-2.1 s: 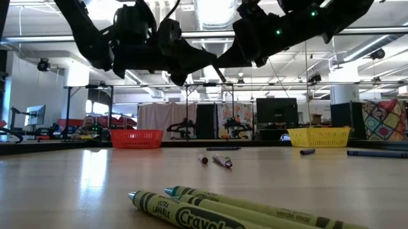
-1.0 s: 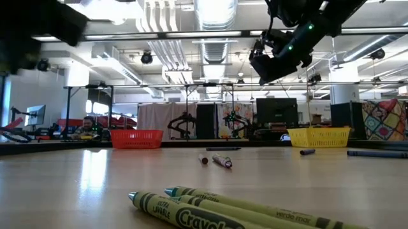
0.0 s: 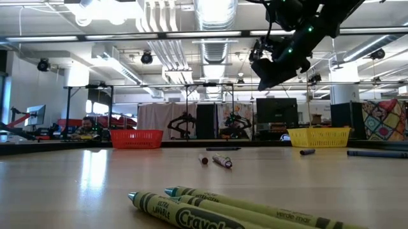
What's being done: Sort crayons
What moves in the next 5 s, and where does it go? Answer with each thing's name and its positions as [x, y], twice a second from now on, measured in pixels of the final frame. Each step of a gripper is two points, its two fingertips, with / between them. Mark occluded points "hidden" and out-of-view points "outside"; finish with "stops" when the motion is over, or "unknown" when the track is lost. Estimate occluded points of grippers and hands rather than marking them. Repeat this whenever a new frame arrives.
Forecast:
yellow crayon: hidden hidden hidden hidden hidden hidden hidden hidden [351, 158] [303, 156] [258, 153]
robot's left gripper: outside outside outside [121, 115]/[123, 109] [167, 120]/[170, 117] [171, 130]/[174, 129] [172, 128]/[175, 126] [172, 128]/[174, 127] [169, 132]/[172, 131] [170, 131]/[172, 130] [178, 119]/[182, 116]
robot's right gripper: [260, 90]/[269, 87] [261, 91]/[270, 88] [263, 117]/[269, 115] [352, 120]/[353, 116] outside outside outside outside outside outside outside

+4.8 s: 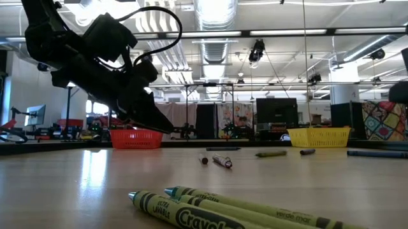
yellow crayon: [271, 154] [243, 152] [225, 151] [215, 150] [209, 150] stops
red crayon: hidden [384, 136] [252, 86] [220, 75] [219, 70] [218, 68] [218, 69] [220, 73] [168, 90] [143, 107] hidden
robot's left gripper: [170, 131]/[173, 129] [177, 114]/[181, 110] [191, 76]/[193, 68] [218, 69]/[221, 62] [212, 68]/[214, 64] [213, 65]/[213, 64] [212, 67]/[214, 61] [222, 61]/[223, 60] [174, 80]/[174, 80] [142, 108]/[146, 106] [162, 95]/[170, 90]
robot's right gripper: outside [394, 139]/[393, 139] [231, 73]/[231, 73] [214, 82]/[214, 82] [217, 71]/[217, 71] [217, 71]/[217, 72] [217, 73]/[217, 73] [218, 76]/[219, 76] [236, 85]/[241, 85] [232, 84]/[238, 85] [266, 121]/[271, 116]

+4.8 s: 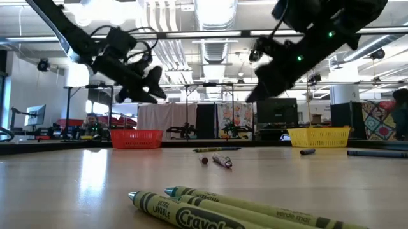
purple crayon: [307, 151] [307, 151] [307, 151] [310, 150] [290, 120] hidden hidden hidden hidden hidden hidden
robot's left gripper: [157, 103]/[165, 99] [167, 102]/[172, 97] [178, 107]/[183, 104] [180, 111]/[186, 108] [164, 139]/[170, 144] [173, 147]/[179, 150] [164, 144]/[171, 146] [173, 133]/[177, 132] [187, 138]/[187, 136] [197, 152]/[185, 159] [206, 148]/[191, 153]
robot's right gripper: [248, 103]/[253, 100] [295, 131]/[295, 129] [315, 155]/[307, 152] [313, 155]/[312, 154] [281, 119]/[281, 119] [302, 112]/[303, 111] [296, 117]/[305, 113] [304, 128]/[310, 126] [315, 131]/[318, 130] [324, 131]/[326, 129] [336, 139]/[336, 136]

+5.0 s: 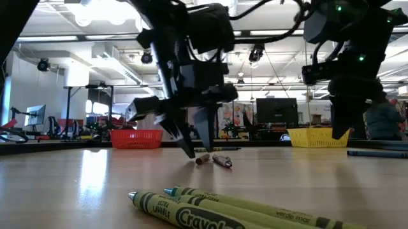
orange crayon: [203, 159] [182, 157] [162, 156] [64, 110] hidden hidden hidden hidden hidden hidden hidden
robot's left gripper: [206, 148]/[191, 153] [200, 167]/[185, 168] [168, 156]/[167, 156] [66, 105]/[65, 105] outside outside outside [120, 67]/[122, 68] [160, 85]/[162, 82] [163, 105]/[166, 104] [169, 131]/[172, 131]
robot's right gripper: [336, 139]/[336, 136] [346, 147]/[346, 143] [345, 147]/[344, 142] [333, 144]/[333, 139] [314, 138]/[315, 135] [303, 130]/[303, 128] [262, 127]/[268, 128] [220, 132]/[225, 127] [225, 145]/[226, 143] [213, 144]/[212, 142] [204, 149]/[204, 148]

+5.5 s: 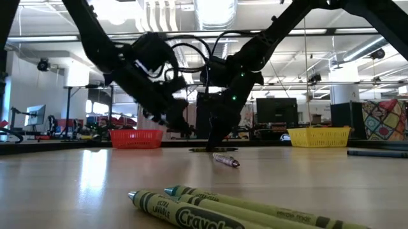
yellow crayon: [208, 149] [213, 120] [258, 112] [285, 107] hidden hidden hidden hidden hidden hidden hidden
blue crayon: [379, 154] [379, 154] [379, 154] [379, 154] [379, 154] [379, 154] [379, 154] [364, 145] [299, 95] [241, 63] [223, 57]
robot's left gripper: [186, 133]/[189, 134] [175, 100]/[178, 99] [164, 84]/[166, 82] [168, 86]/[170, 84] [184, 89]/[186, 87] [199, 113]/[200, 111] [210, 105]/[211, 102] [209, 105]/[211, 102] [220, 76]/[221, 72] [216, 53]/[214, 45] [219, 51]/[217, 44]
robot's right gripper: [211, 151]/[211, 151] [213, 117]/[213, 117] [253, 95]/[253, 95] [307, 116]/[309, 116] [314, 113]/[320, 111] [339, 125]/[343, 124] [373, 143]/[375, 142] [386, 161]/[387, 160] [287, 91]/[287, 91] [237, 57]/[238, 57] [220, 57]/[220, 57]

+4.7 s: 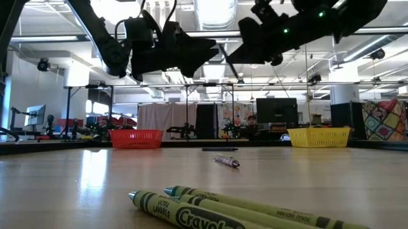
blue crayon: [229, 62] [221, 56] [221, 56] [221, 57] [214, 69] [185, 101] [168, 110] [154, 107] hidden hidden hidden
red plastic basket: [136, 139] [136, 139] [136, 139] [136, 139] [136, 139] [136, 139] [131, 139] [124, 139] stops
robot's left gripper: [218, 51]/[216, 43] [218, 50]/[217, 45] [219, 48]/[218, 45] [220, 47]/[219, 44] [216, 61]/[216, 61] [180, 94]/[180, 94] [161, 120]/[161, 120] [157, 101]/[157, 101] [139, 111]/[142, 111] [162, 100]/[167, 98] [190, 99]/[193, 96]
robot's right gripper: [228, 62]/[228, 62] [220, 55]/[220, 55] [219, 55]/[220, 55] [220, 55]/[220, 55] [231, 72]/[236, 73] [258, 94]/[264, 94] [262, 100]/[267, 100] stops

